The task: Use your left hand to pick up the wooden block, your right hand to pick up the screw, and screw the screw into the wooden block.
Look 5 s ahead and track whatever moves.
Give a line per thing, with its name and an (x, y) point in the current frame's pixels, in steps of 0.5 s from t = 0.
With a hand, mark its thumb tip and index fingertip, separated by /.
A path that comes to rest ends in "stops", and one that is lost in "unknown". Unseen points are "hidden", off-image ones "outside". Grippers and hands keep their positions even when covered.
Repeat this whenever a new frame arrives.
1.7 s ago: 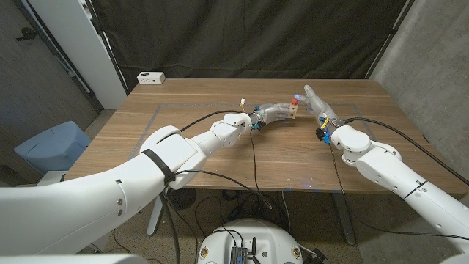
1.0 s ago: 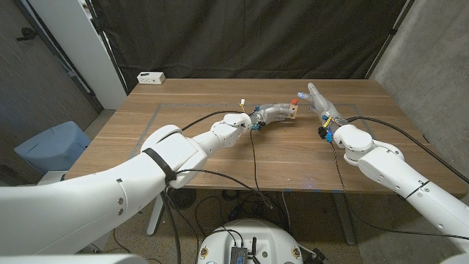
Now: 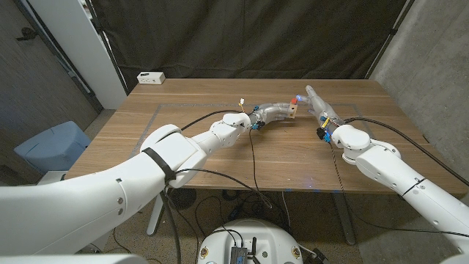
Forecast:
right robot hand: (297, 97)/(308, 87) (296, 98)/(306, 88) (295, 98)/(306, 89) (296, 99)/(306, 89) (297, 100)/(307, 90) (298, 99)/(308, 90) (297, 99)/(307, 91) (297, 100)/(306, 92) (295, 102)/(304, 93) (289, 106)/(300, 95) (292, 106)/(303, 95)

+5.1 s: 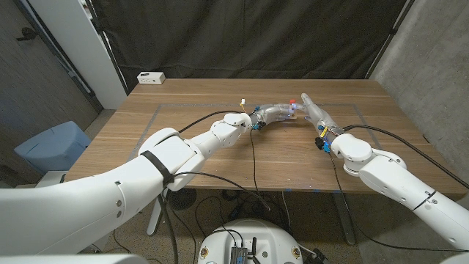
right robot hand: (292, 106)/(303, 95) (298, 104)/(309, 93) (299, 102)/(310, 91) (299, 99)/(310, 89) stops

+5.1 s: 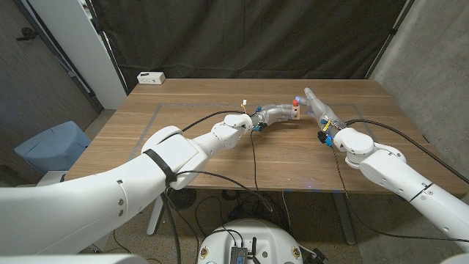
right robot hand: (297, 98)/(306, 89) (297, 98)/(306, 90) (298, 100)/(307, 92) (298, 100)/(307, 92) (297, 100)/(306, 92) (295, 102)/(305, 93) (291, 106)/(300, 95) (294, 106)/(304, 95) (299, 104)/(309, 93) (303, 103)/(313, 92) (304, 102)/(315, 92)

